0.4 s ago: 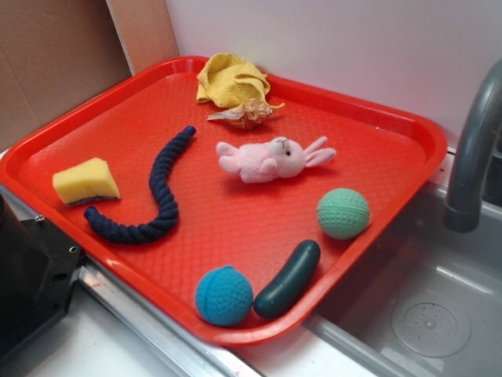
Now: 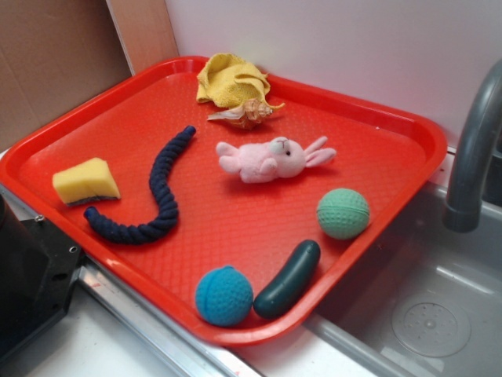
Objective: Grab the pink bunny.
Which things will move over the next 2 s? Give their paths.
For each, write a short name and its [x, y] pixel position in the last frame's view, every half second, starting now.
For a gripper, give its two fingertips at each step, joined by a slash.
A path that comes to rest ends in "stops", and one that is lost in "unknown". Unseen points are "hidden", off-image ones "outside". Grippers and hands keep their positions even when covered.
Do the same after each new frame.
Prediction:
robot's right gripper: outside [196, 44]/[227, 73] [246, 106]/[269, 139] [268, 153]/[282, 189] [272, 172]/[282, 207]

